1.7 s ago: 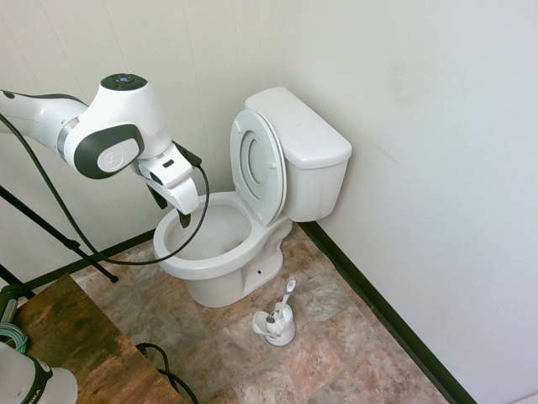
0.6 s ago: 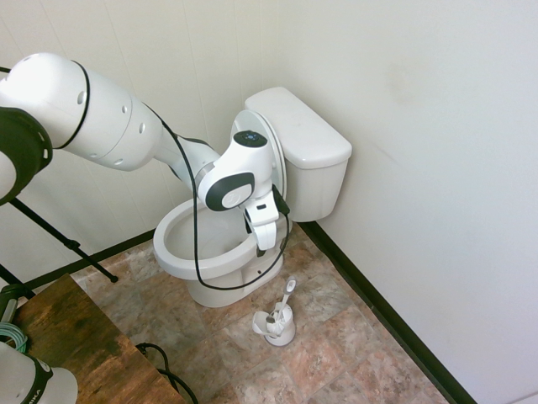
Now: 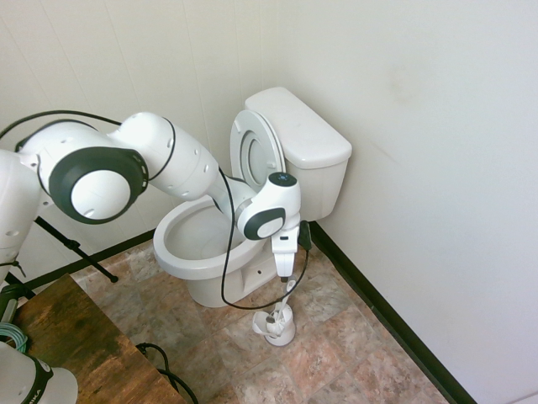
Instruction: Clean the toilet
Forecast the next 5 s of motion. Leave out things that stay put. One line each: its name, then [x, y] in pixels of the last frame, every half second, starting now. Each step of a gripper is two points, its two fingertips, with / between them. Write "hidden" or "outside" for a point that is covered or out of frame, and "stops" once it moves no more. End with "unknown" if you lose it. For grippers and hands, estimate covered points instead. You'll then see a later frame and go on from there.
white toilet brush: [281, 308] [281, 308] [281, 308] [281, 308] [280, 308] [279, 309] [277, 310] [272, 305] [264, 293] [251, 272] [236, 246]
robot gripper: [284, 282]/[280, 260] [288, 290]/[286, 268] [291, 295]/[291, 275] [292, 295]/[291, 279] [290, 296]/[289, 286] [286, 299]/[285, 292] [282, 302]/[281, 297] [274, 297]/[274, 293] [262, 285]/[260, 281] [245, 261]/[244, 257] [229, 227]/[226, 224]

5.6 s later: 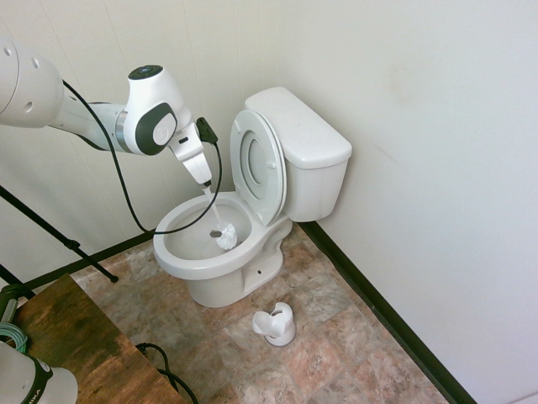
white toilet brush: [217, 214] [204, 202] [213, 207] [222, 215] [216, 210] [210, 207] [201, 214] [192, 222] [196, 233] [215, 226] [206, 218]
robot gripper: [208, 187]/[206, 183] [193, 177]/[190, 174] [203, 182]/[200, 179] [213, 189]/[210, 187] [205, 185]/[203, 183] [197, 183]/[195, 180] [183, 197]/[180, 194] [173, 209]/[170, 206] [179, 222]/[176, 219] [200, 213]/[197, 210] [195, 199]/[192, 197]

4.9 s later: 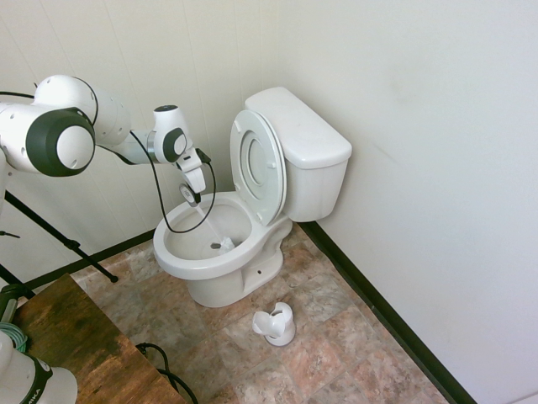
white toilet brush: [209, 221] [196, 210] [205, 215] [219, 224] [234, 234] [247, 251] [260, 267] [273, 281] [273, 286] [269, 292] [279, 297]
robot gripper: [198, 203]/[196, 200] [184, 189]/[181, 186] [193, 188]/[190, 186] [207, 191]/[204, 189] [222, 197]/[219, 194] [244, 219]/[241, 215] [262, 241]/[260, 237] [279, 259]/[277, 255] [280, 264]/[278, 260] [280, 270]/[278, 266] [291, 279]/[289, 274]

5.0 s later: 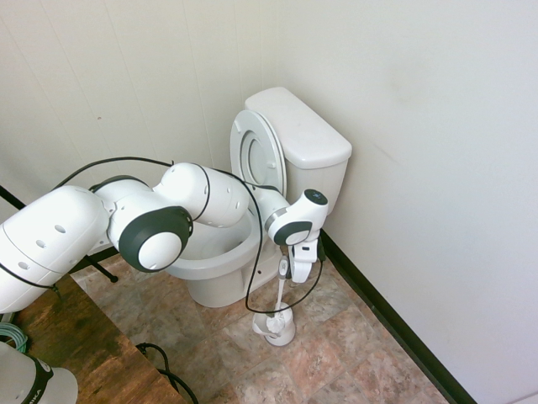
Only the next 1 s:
white toilet brush: [279, 297] [283, 301] [294, 339]

